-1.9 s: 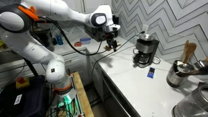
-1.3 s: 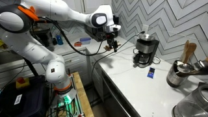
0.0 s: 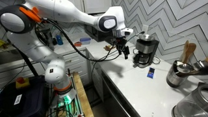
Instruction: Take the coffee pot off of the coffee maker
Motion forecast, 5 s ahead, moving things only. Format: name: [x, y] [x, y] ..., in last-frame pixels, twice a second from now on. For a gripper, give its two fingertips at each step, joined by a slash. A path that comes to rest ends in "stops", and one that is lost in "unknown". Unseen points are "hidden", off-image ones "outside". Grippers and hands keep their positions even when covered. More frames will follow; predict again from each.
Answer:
gripper: [127, 59]/[121, 55] [127, 59]/[121, 55] [132, 59]/[125, 55] [136, 58]/[129, 54] [140, 57]/[133, 54] [143, 57]/[135, 54] [142, 57]/[138, 55] [141, 56]/[138, 55] [141, 56]/[138, 55] [140, 56]/[138, 55] [139, 57]/[136, 55]

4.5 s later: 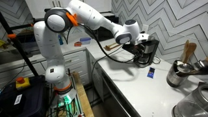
glass coffee pot with black handle: [142, 58] [141, 58] [141, 58] [140, 58] [139, 59] [137, 60] [137, 60] [137, 61] [137, 62] [137, 64] [137, 66]
gripper: [140, 56]/[138, 55] [139, 57]/[136, 56] [138, 57]/[135, 56] [137, 57]/[134, 56] [136, 58]/[133, 56] [135, 58]/[132, 57] [135, 58]/[132, 57] [134, 59]/[132, 58] [133, 59]/[131, 58] [134, 61]/[132, 59] [134, 63]/[132, 61]

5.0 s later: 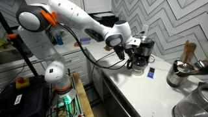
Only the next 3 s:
glass coffee pot with black handle: [137, 66] [137, 68] [134, 72] [134, 74] stops
gripper: [134, 63]/[132, 61] [133, 65]/[132, 63] [132, 68]/[131, 66] [131, 70]/[130, 68] [129, 73]/[128, 71] [130, 74]/[127, 68] [131, 66]/[127, 60]

